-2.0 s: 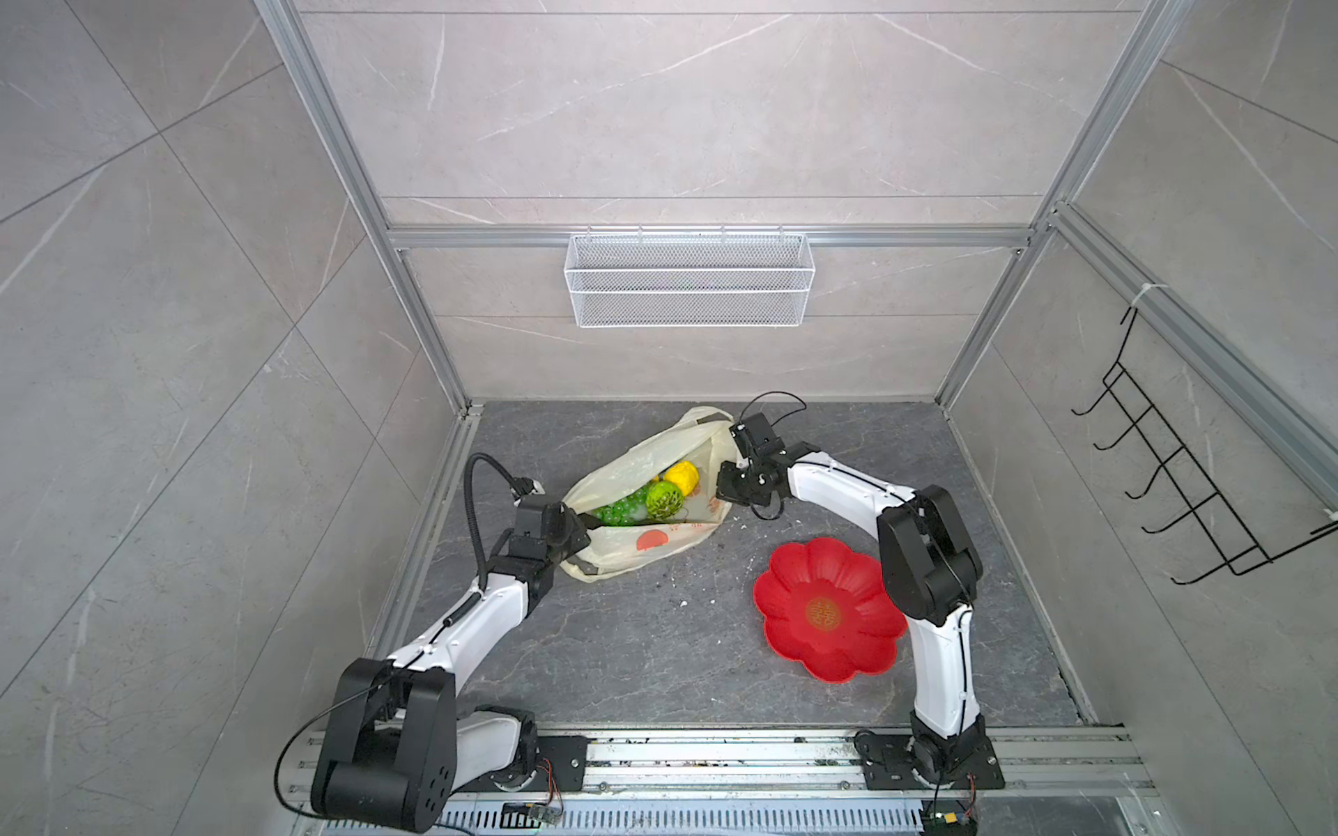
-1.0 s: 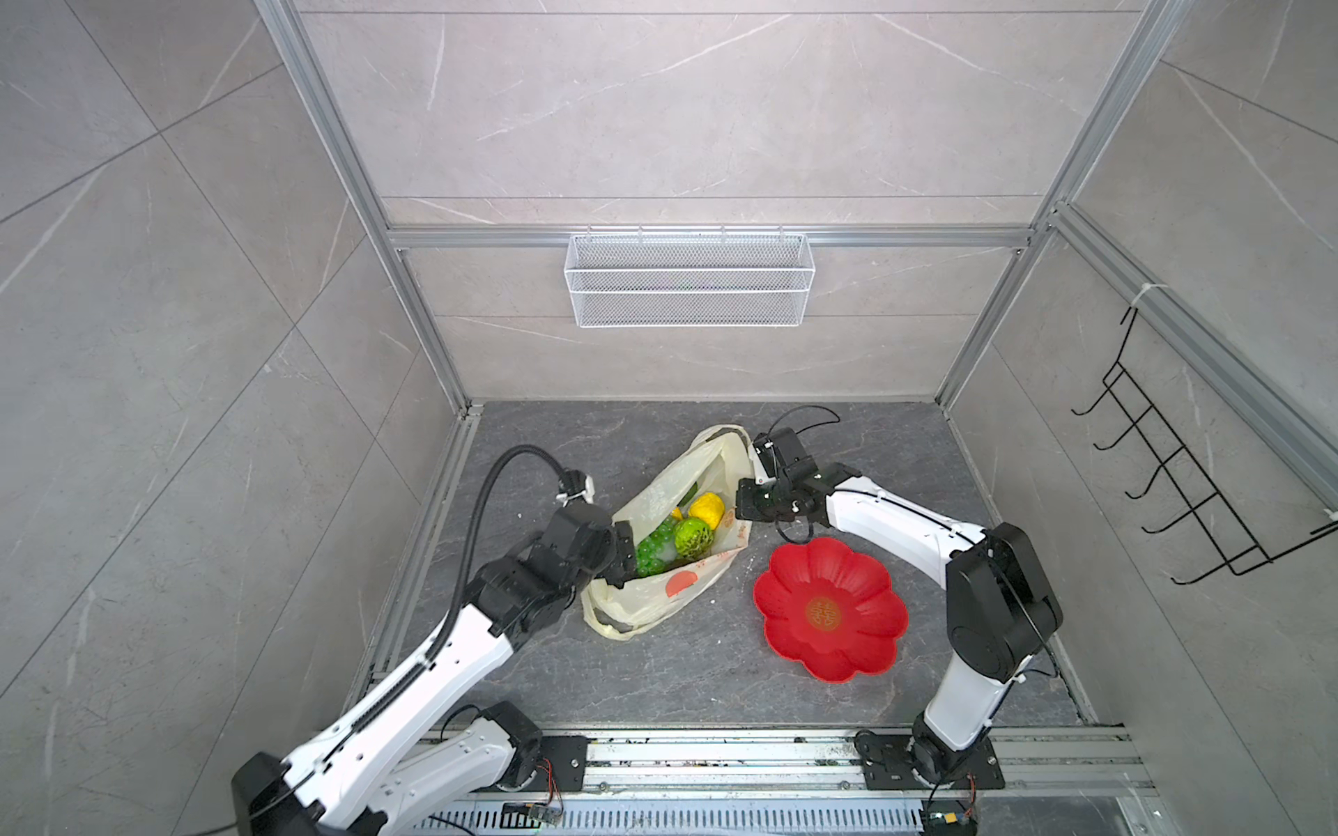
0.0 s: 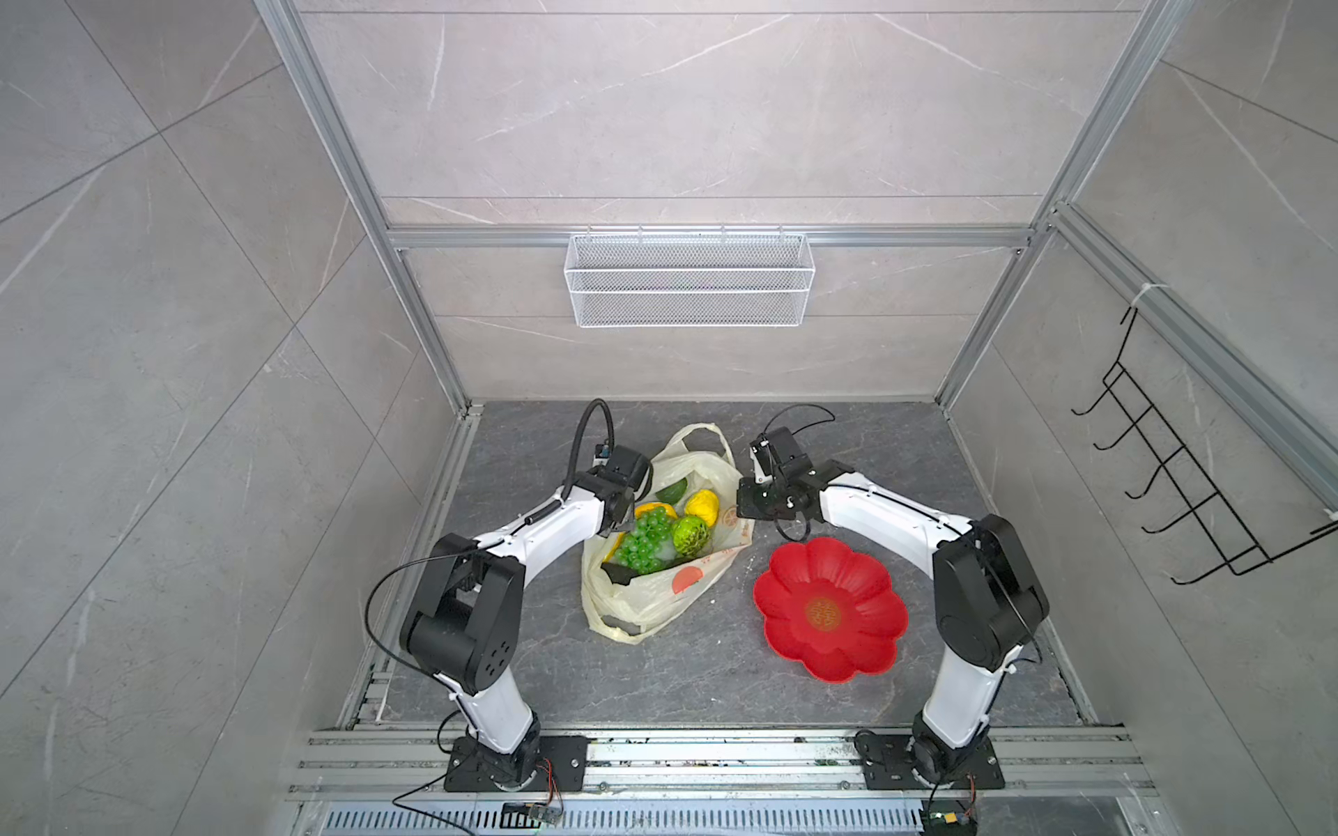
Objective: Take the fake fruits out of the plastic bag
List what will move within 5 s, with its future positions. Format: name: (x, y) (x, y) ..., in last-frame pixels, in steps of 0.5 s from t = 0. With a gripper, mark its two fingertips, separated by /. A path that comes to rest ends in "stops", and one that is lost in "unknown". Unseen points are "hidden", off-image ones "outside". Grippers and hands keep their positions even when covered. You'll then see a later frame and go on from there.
bumpy light green fruit: (688, 535) (684, 536) (681, 538) (677, 539) (675, 536) (673, 533) (673, 532) (685, 511) (744, 540) (801, 576) (802, 583)
left gripper: (640, 489)/(644, 493) (634, 513)/(637, 519) (630, 534)/(632, 540) stops
right gripper: (740, 504)/(740, 512) (713, 506)/(715, 527) (688, 509)/(691, 541) (672, 514)/(677, 547) (665, 514)/(678, 544) (658, 514)/(679, 542) (656, 516)/(679, 540) (675, 494)/(693, 522) (737, 525)/(754, 557) (795, 561)/(812, 597) (797, 566)/(814, 602)

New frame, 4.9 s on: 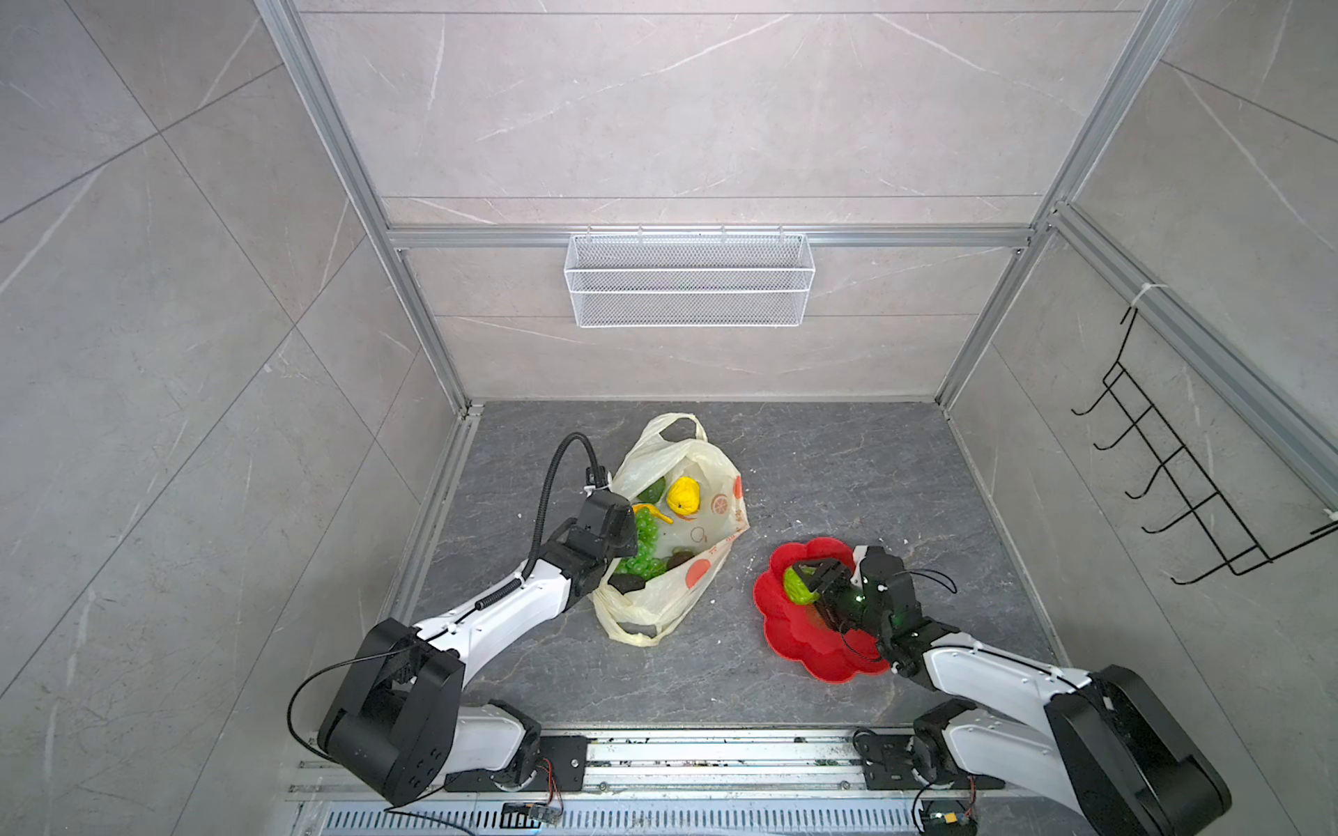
bumpy light green fruit: (801, 583) (805, 583) (815, 589) (824, 594) stops
right gripper: (797, 566)/(813, 602) (801, 566)/(815, 604) (815, 571)/(828, 610) (830, 566)/(845, 606) (769, 520)/(784, 552) (682, 497)/(688, 527) (669, 489)/(675, 518) (668, 487)/(675, 516) (665, 487)/(673, 514) (666, 485)/(675, 512) (699, 506)/(709, 534)

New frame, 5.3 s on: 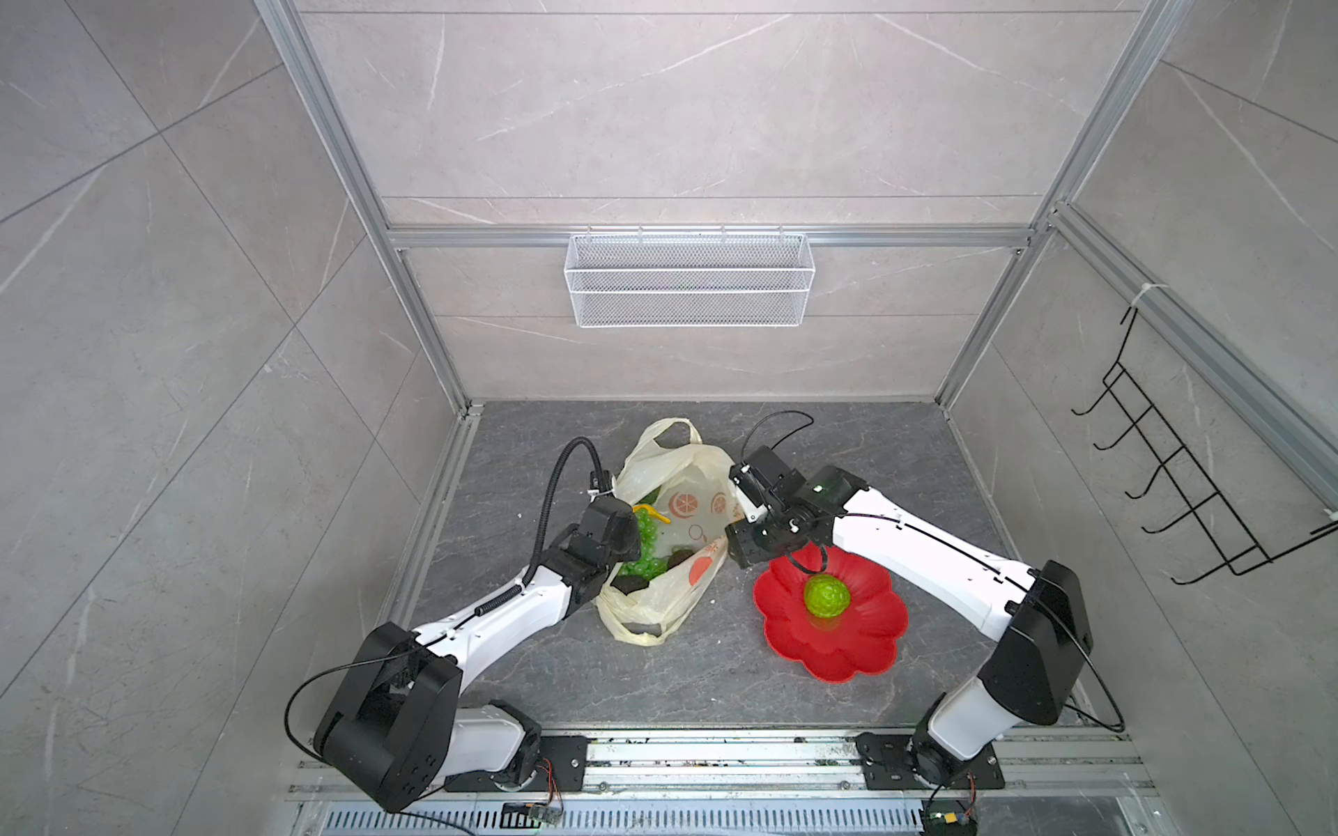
yellow lemon: hidden (799, 600) (809, 625) stops
right gripper: (732, 537)/(746, 564) (778, 600)/(811, 587) (788, 629)/(826, 614) (788, 633)/(826, 616) (785, 633)/(829, 613) (747, 575)/(780, 581) (682, 527)/(700, 550) (640, 501)/(651, 528) (632, 488)/(644, 513) (624, 483)/(637, 506) (622, 485)/(635, 507)

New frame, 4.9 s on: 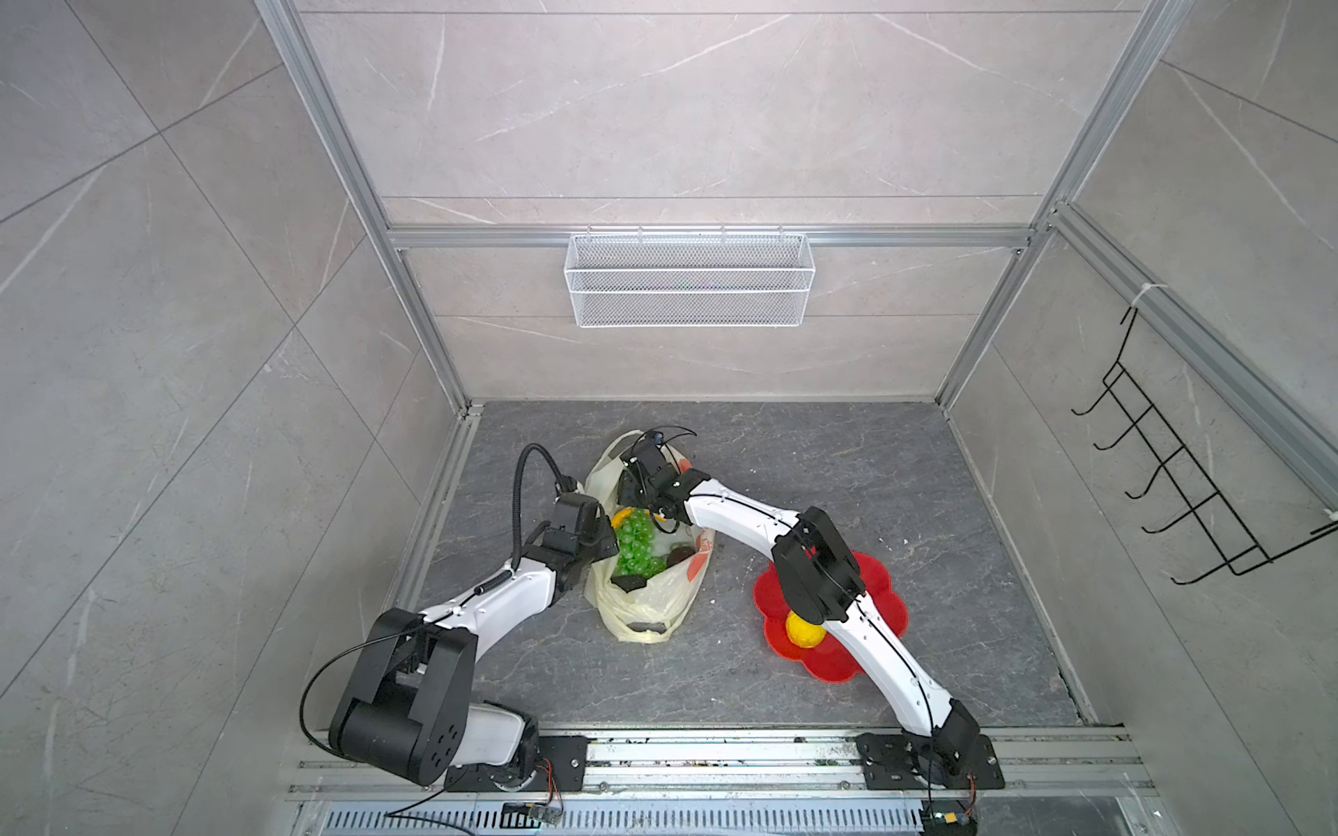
right gripper: (621, 485)/(633, 506) (627, 487)/(640, 510) (633, 495)/(646, 518) (701, 528)/(715, 553) (774, 561)/(787, 587) (845, 594)/(855, 620) (848, 614)/(860, 640) (840, 619)/(853, 644) (832, 621)/(849, 646) (830, 619)/(849, 649) (829, 594)/(845, 627)

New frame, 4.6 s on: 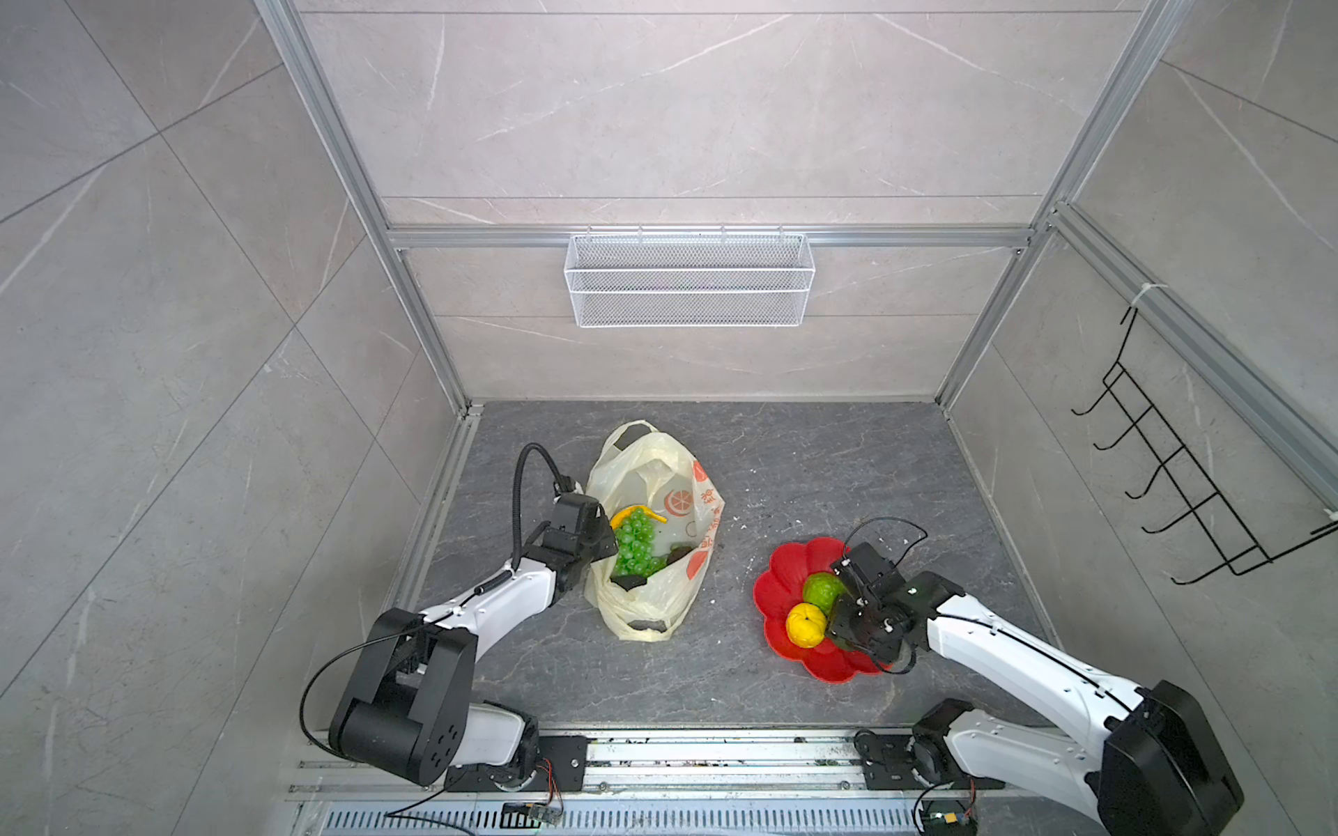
right gripper: (830, 619)/(849, 650) (828, 586)/(844, 619) (724, 534)/(732, 566) (659, 535)/(665, 566) (656, 575)/(663, 604) (657, 581)/(666, 606) (663, 554)/(677, 579) (663, 548)/(693, 559) (663, 548)/(700, 555) (664, 557)/(700, 560) (668, 559)/(700, 561)

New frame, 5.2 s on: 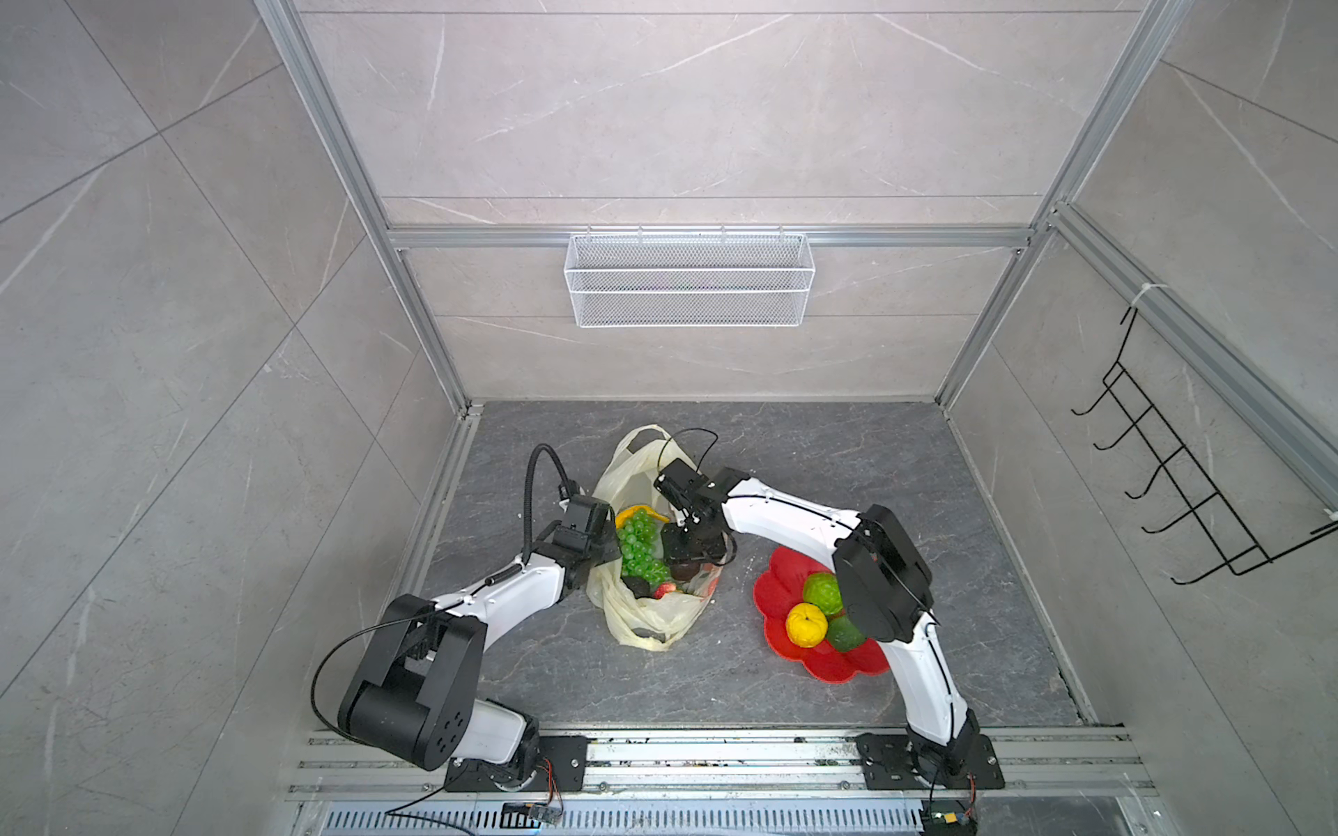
dark purple mangosteen: (684, 564) hidden hidden hidden (828, 642) (826, 646) (826, 646) hidden (826, 648) stops
left gripper: (610, 548)/(613, 554) (610, 548)/(613, 554) (610, 548)/(613, 554) (610, 548)/(613, 554) (610, 548)/(613, 554) (610, 548)/(613, 554) (610, 548)/(613, 554) (612, 542)/(612, 552) (624, 540)/(619, 557) (649, 565)/(641, 587) (644, 587)/(638, 604)
right gripper: (669, 558)/(700, 560) (723, 570)/(745, 587) (767, 612)/(791, 624) (793, 640)/(822, 643) (811, 644)/(843, 646) (811, 648)/(843, 650) (802, 644)/(843, 646) (770, 614)/(804, 625) (710, 564)/(728, 591) (670, 556)/(678, 586) (663, 566)/(671, 598)

